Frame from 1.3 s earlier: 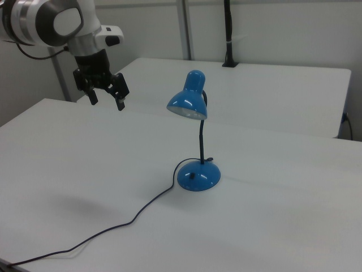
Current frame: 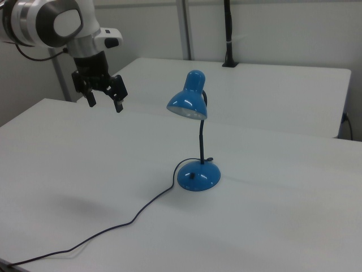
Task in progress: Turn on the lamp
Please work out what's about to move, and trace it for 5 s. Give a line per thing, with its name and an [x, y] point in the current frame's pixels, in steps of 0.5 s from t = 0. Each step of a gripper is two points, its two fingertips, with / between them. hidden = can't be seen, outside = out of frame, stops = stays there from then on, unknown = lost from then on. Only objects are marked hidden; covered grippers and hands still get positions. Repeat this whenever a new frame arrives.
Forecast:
gripper: [120, 111]/[95, 106] [118, 116]/[89, 114] [116, 120]/[90, 120] [116, 147]/[111, 147] [145, 169]/[145, 169] [168, 172]/[168, 172] [183, 165]/[183, 165] [192, 166]/[192, 166] [194, 170]/[194, 170] stops

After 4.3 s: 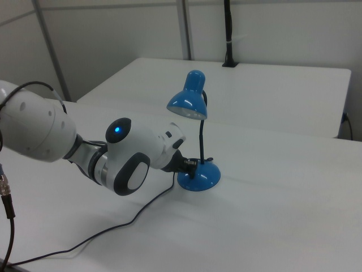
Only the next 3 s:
gripper: [194, 173]/[194, 173] [195, 172]/[195, 172] [197, 171]/[197, 171] [197, 170]/[197, 170] [175, 177]/[174, 177] [153, 160]/[133, 159] [140, 118]/[114, 113]

